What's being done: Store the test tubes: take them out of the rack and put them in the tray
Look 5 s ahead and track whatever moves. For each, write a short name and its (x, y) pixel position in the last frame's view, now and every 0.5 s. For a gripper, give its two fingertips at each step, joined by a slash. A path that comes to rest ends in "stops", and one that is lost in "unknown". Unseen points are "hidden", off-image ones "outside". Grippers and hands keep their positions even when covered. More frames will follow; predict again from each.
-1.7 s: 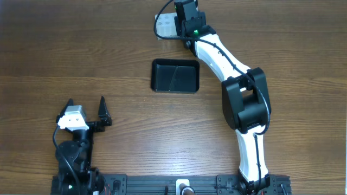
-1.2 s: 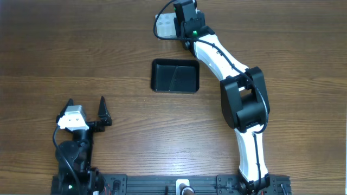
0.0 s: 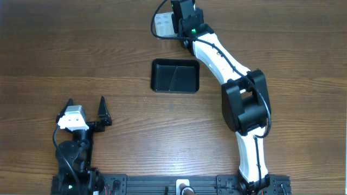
clear glass test tube: hidden hidden hidden hidden hidden (183, 68) (183, 72) (183, 76) (185, 77) (189, 77) (192, 77)
robot's right gripper: (187, 13)/(189, 13) (184, 2)/(186, 1) (193, 22)/(195, 22) (191, 42)/(193, 42) (184, 43)/(186, 43) (183, 57)/(185, 57) (183, 64)/(185, 64) (183, 68)/(185, 68) (182, 68)/(183, 69) (180, 68)/(184, 69) (179, 71)/(185, 71)

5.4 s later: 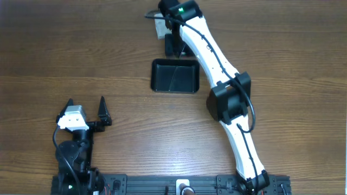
robot's right gripper: (174, 56)/(187, 56) (176, 13)/(201, 13) outside outside (174, 5)/(198, 2) (176, 6)/(195, 5) (182, 7)/(190, 6) (184, 7)/(188, 6) stops

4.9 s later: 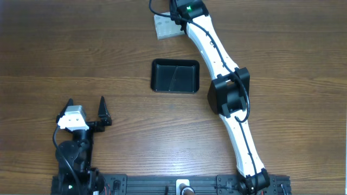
clear glass test tube: hidden hidden hidden (188, 44) (183, 61) (183, 69) (184, 73) (184, 76) (185, 78) (187, 79) (188, 80)
robot's right gripper: (185, 7)/(187, 6) outside outside (186, 31)/(188, 31) (183, 49)/(185, 49) (183, 56)/(184, 56) (184, 59)/(185, 59) (184, 63)/(185, 63) (186, 68)/(187, 68) (182, 71)/(188, 71) (182, 68)/(192, 69)

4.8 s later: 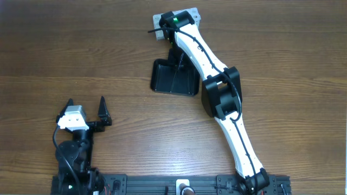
robot's right gripper: (182, 71)/(188, 71) (183, 54)/(202, 55) (202, 45)/(235, 42) (245, 82)/(281, 85) (246, 93)/(278, 97) (236, 82)/(267, 76) (235, 87)/(266, 83) (235, 94)/(265, 90) (235, 102)/(265, 98) stops

